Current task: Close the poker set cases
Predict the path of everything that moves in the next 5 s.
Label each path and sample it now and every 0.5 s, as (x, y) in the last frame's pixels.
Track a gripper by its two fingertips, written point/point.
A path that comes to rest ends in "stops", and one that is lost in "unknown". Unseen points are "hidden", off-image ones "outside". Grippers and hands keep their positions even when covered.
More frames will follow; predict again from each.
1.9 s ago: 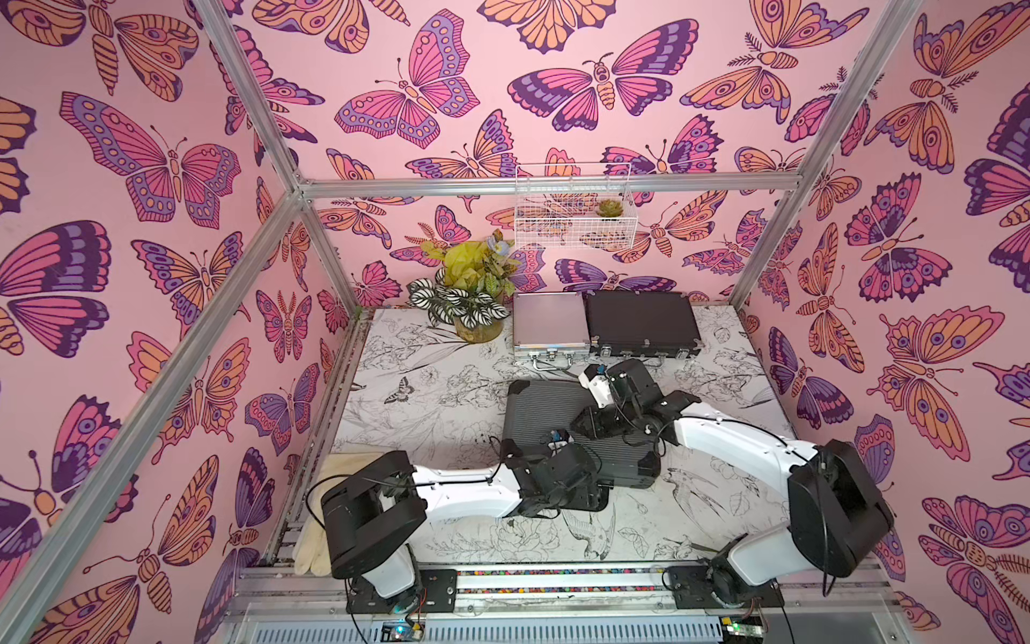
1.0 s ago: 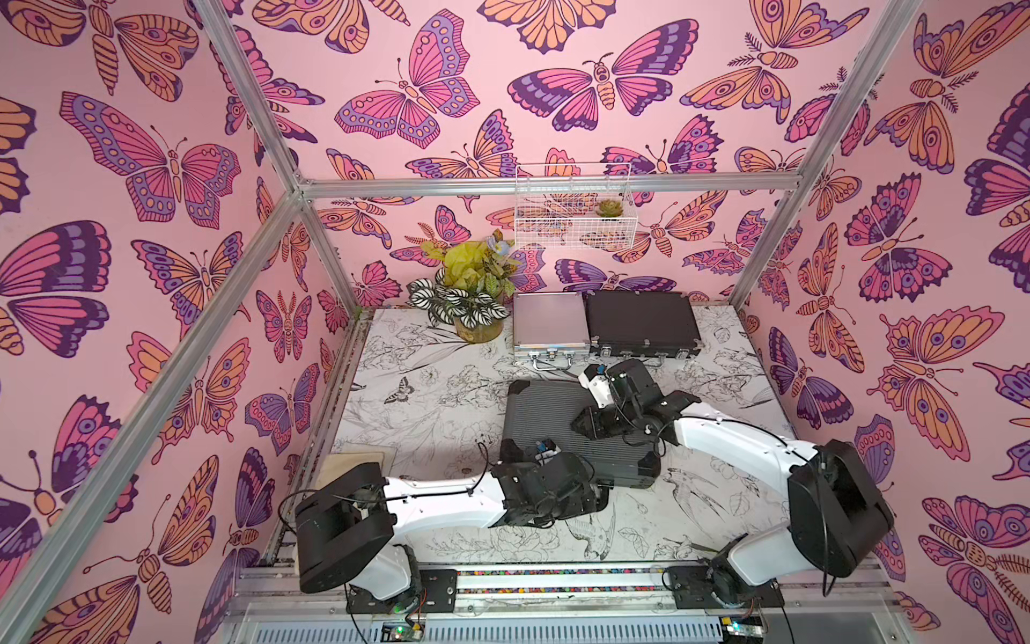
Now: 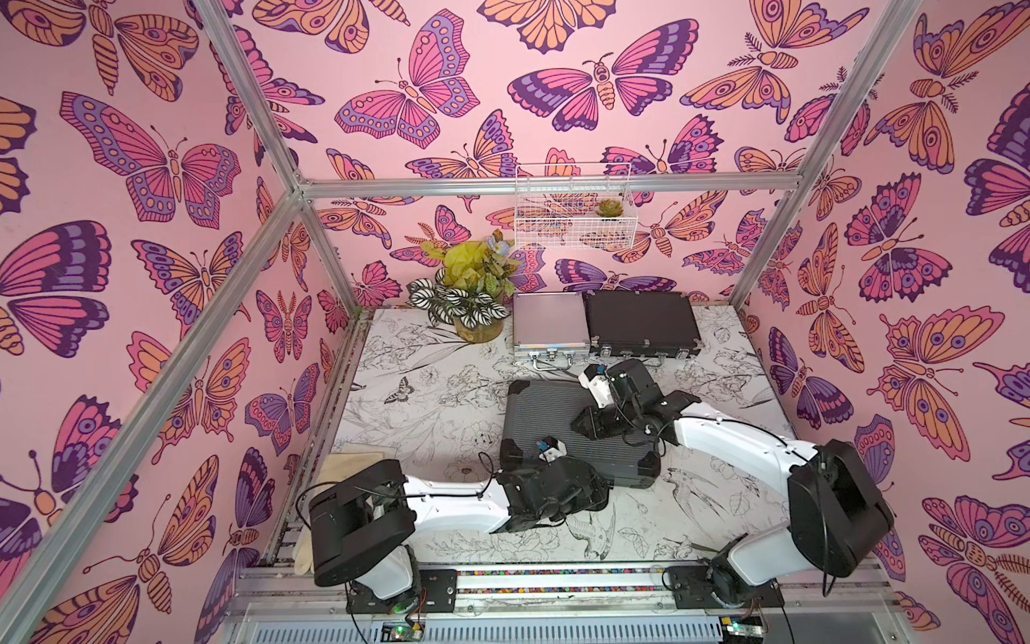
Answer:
robot's left gripper: (575, 498)/(605, 483) (573, 491)/(600, 475) (572, 488)/(598, 472) (573, 488)/(598, 471) (574, 488)/(598, 469) (579, 488)/(600, 465) (570, 484)/(595, 463) (560, 505)/(592, 486) (570, 500)/(600, 481) (566, 514)/(599, 494) (575, 520)/(606, 500)

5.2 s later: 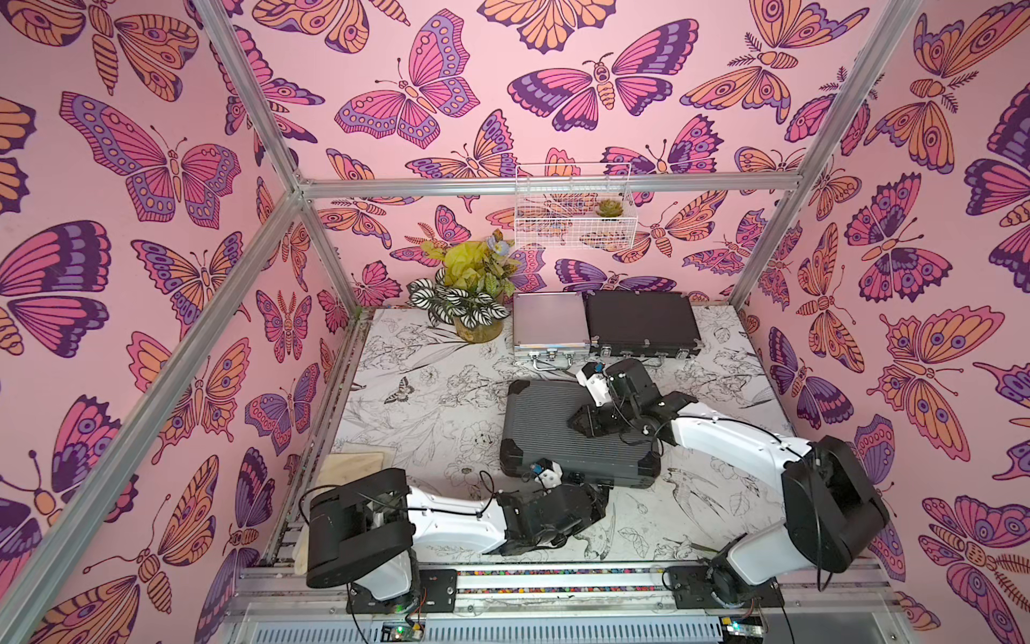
robot's left gripper: (577, 516)/(604, 498) (581, 508)/(602, 493) (580, 483)/(598, 469) (569, 493)/(594, 475) (566, 506)/(594, 487) (577, 501)/(602, 482) (581, 488)/(601, 470) (580, 483)/(599, 466) (583, 475)/(602, 459) (579, 475)/(599, 459) (572, 473)/(592, 456)

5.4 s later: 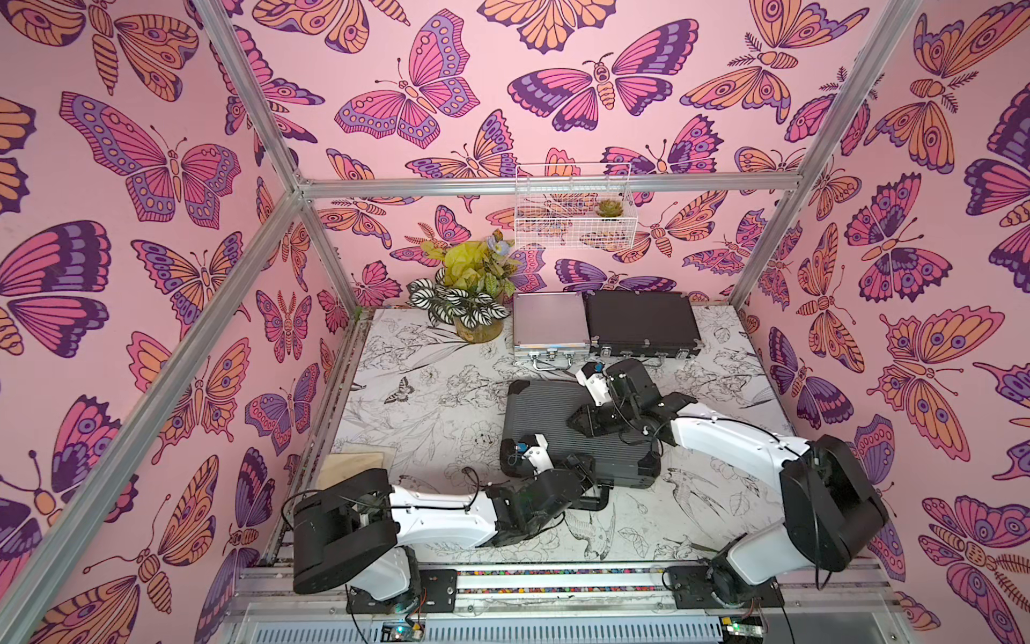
robot's left gripper: (571, 475)/(593, 458) (568, 482)/(596, 470) (566, 494)/(573, 492) (578, 483)/(579, 482) (572, 492)/(573, 492) (572, 501)/(573, 500) (573, 488)/(574, 488) (576, 487)/(577, 486) (590, 492)/(591, 493) (567, 502)/(567, 503) (569, 493)/(568, 494)

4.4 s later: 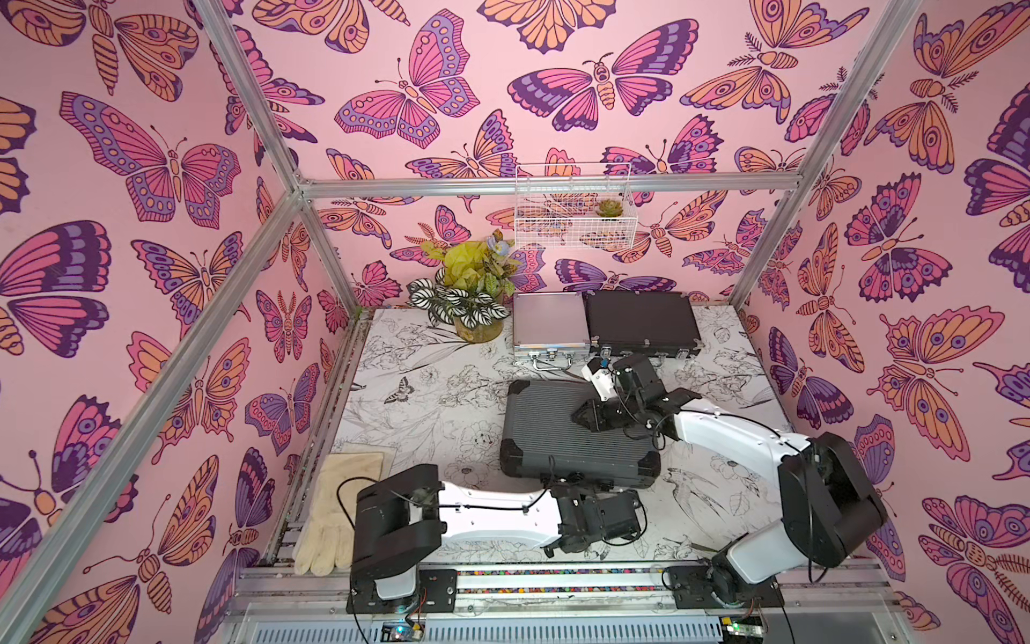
robot's left gripper: (578, 499)/(578, 501) (567, 495)/(567, 496) (571, 490)/(571, 491) (570, 491)/(570, 492) (566, 488)/(566, 489) (570, 478)/(570, 480) (543, 429)/(550, 437) (492, 409)/(532, 417) (492, 425)/(530, 427) (505, 428)/(539, 429) (501, 427)/(533, 425)
robot's right gripper: (572, 418)/(577, 417) (573, 418)/(577, 417) (572, 417)/(577, 417) (572, 417)/(577, 416) (572, 417)/(577, 416) (572, 417)/(577, 416) (572, 416)/(577, 416) (585, 409)/(600, 410) (632, 404)/(652, 411) (638, 413)/(654, 420) (623, 392)/(636, 398)

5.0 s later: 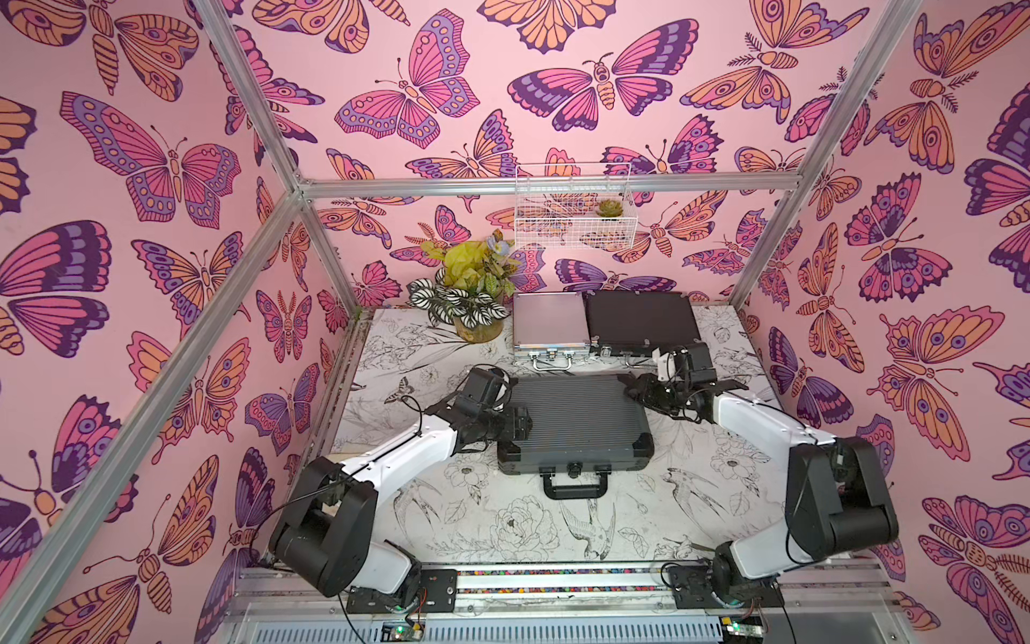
robot's left gripper: (501, 427)/(533, 425) (498, 421)/(524, 418) (496, 419)/(526, 416) (499, 414)/(522, 410) (509, 389)/(529, 386) (501, 402)/(521, 399) (497, 404)/(522, 400) (475, 394)/(514, 392) (394, 395)/(436, 385) (386, 406)/(427, 398) (392, 400)/(432, 394)
robot's right gripper: (623, 392)/(636, 398) (618, 387)/(631, 393) (619, 393)/(633, 399) (619, 393)/(633, 399) (627, 392)/(641, 399) (620, 382)/(633, 389) (615, 381)/(630, 388) (642, 382)/(673, 398) (674, 393)/(706, 412) (690, 382)/(727, 400) (691, 394)/(730, 407)

